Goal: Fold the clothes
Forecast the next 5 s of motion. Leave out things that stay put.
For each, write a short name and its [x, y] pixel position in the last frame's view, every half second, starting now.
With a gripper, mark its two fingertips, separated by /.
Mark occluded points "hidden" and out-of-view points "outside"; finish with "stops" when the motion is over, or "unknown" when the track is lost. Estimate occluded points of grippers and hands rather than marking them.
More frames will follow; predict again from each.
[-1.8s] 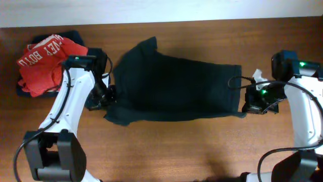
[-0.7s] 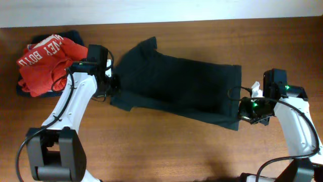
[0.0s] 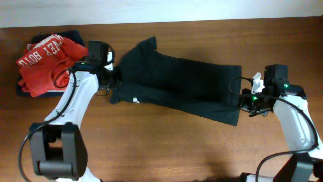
robot's left gripper: [116, 82]/[116, 82] [121, 82]/[121, 82] [121, 77]/[123, 76] [114, 74]/[128, 71] [114, 30]/[129, 30] [132, 25]/[145, 27] [141, 35]/[153, 37] [147, 40]/[156, 42] [151, 41]/[151, 41] [145, 21]/[145, 21] [143, 31]/[143, 31]
robot's right gripper: [240, 106]/[240, 106] [240, 106]/[241, 106] [240, 105]/[240, 105] [236, 101]/[245, 105] [243, 66]/[255, 69] [241, 74]/[253, 77] [241, 74]/[253, 77] [241, 74]/[253, 77] [241, 74]/[253, 77] [240, 70]/[251, 72] [234, 66]/[244, 68]

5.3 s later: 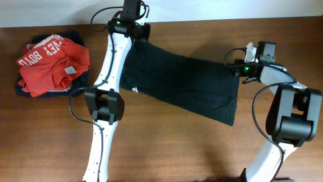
dark T-shirt: [176, 79] [176, 80] [176, 80] [178, 77] [175, 81] [175, 85] [176, 87] [175, 87] [175, 88] stops
robot's left gripper: [143, 32]/[143, 32] [140, 31]/[140, 31] [138, 33]/[138, 33] [129, 35]/[129, 35] [123, 36]/[123, 36] [121, 54]/[121, 54] [123, 59]/[123, 59] [129, 69]/[129, 69] [118, 69]/[118, 69] [110, 68]/[126, 70] [94, 63]/[113, 63]
robot's right gripper: [232, 67]/[242, 69] [236, 66]/[238, 67] [237, 66]/[237, 66] [242, 58]/[242, 58] [238, 73]/[238, 73] [241, 78]/[241, 78] [241, 79]/[242, 79] [242, 81]/[242, 81] [239, 92]/[239, 92] [235, 93]/[243, 96] [237, 89]/[246, 94]

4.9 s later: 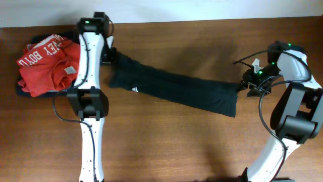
dark T-shirt: [173, 87] [173, 87] [173, 87] [179, 87] [193, 87] [196, 86] [187, 85] [182, 84] stops
robot's left gripper: [98, 66]/[117, 67] [87, 44]/[108, 43] [79, 34]/[104, 32] [80, 37]/[105, 36] [85, 37]/[110, 36] [86, 34]/[111, 34] [86, 34]/[111, 33] [86, 34]/[111, 33] [99, 35]/[121, 34] [131, 62]/[147, 61] [137, 64]/[152, 65]
robot's right gripper: [237, 91]/[247, 95] [231, 95]/[240, 99] [227, 98]/[233, 102] [229, 100]/[230, 100] [259, 97]/[259, 97] [234, 85]/[235, 85] [205, 82]/[205, 82] [191, 79]/[205, 80] [201, 71]/[217, 73] [224, 65]/[242, 70] [225, 66]/[243, 70]

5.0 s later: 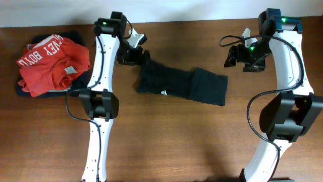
dark T-shirt: [182, 84] [175, 82] [168, 81] [161, 79] [157, 78] [164, 79] [168, 79] [171, 81] stops
robot's left gripper: [137, 64]/[152, 65] [139, 76]/[155, 79] [146, 79]/[146, 79] [122, 68]/[122, 68] [134, 67]/[134, 67] [157, 73]/[157, 73] [161, 69]/[162, 69] [179, 73]/[180, 73] [175, 67]/[193, 81] [143, 33]/[167, 40] [105, 23]/[131, 23]
robot's right gripper: [225, 66]/[243, 70] [226, 66]/[243, 70] [226, 66]/[244, 70] [227, 67]/[244, 70] [226, 68]/[244, 72] [226, 68]/[244, 71] [226, 67]/[244, 71] [226, 67]/[244, 71] [227, 67]/[245, 71] [215, 61]/[231, 64] [178, 62]/[193, 63]

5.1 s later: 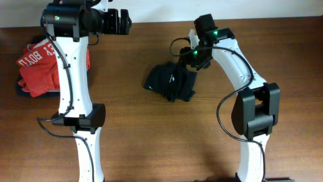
dark T-shirt: [171, 81] [171, 81] [172, 80] [176, 79] [178, 79] [178, 79] [178, 79] [178, 79] [174, 77] [149, 67] [104, 45]
robot's left gripper: [105, 24]/[131, 23] [105, 24]/[131, 23] [105, 24]/[131, 24] [106, 25]/[131, 25] [135, 33]/[159, 39] [171, 61]/[191, 73] [187, 71]/[204, 85] [186, 77]/[202, 90] [189, 83]/[190, 84] [165, 54]/[166, 55] [116, 28]/[117, 29]
robot's right gripper: [179, 64]/[192, 65] [186, 67]/[189, 67] [193, 64]/[194, 64] [196, 62]/[212, 65] [236, 48]/[253, 59] [251, 54]/[269, 66] stops

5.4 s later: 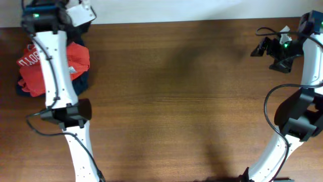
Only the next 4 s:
dark T-shirt: [68, 28] [54, 31] [40, 33] [40, 40] [40, 47] [44, 55] [50, 61] stops
robot's left gripper: [72, 26]/[74, 28] [36, 29]/[38, 31] [31, 31]/[32, 34] [22, 31]/[23, 34] [41, 51]/[42, 54] [40, 45]/[50, 69] [39, 35]/[56, 54] [59, 8]/[85, 20] [101, 11]/[127, 24]
robot's right gripper: [251, 55]/[269, 67] [235, 54]/[254, 64] [234, 55]/[253, 65] [234, 57]/[253, 67] [234, 57]/[253, 67] [234, 57]/[253, 67] [238, 48]/[257, 57] [270, 18]/[301, 20] [276, 19]/[311, 20]

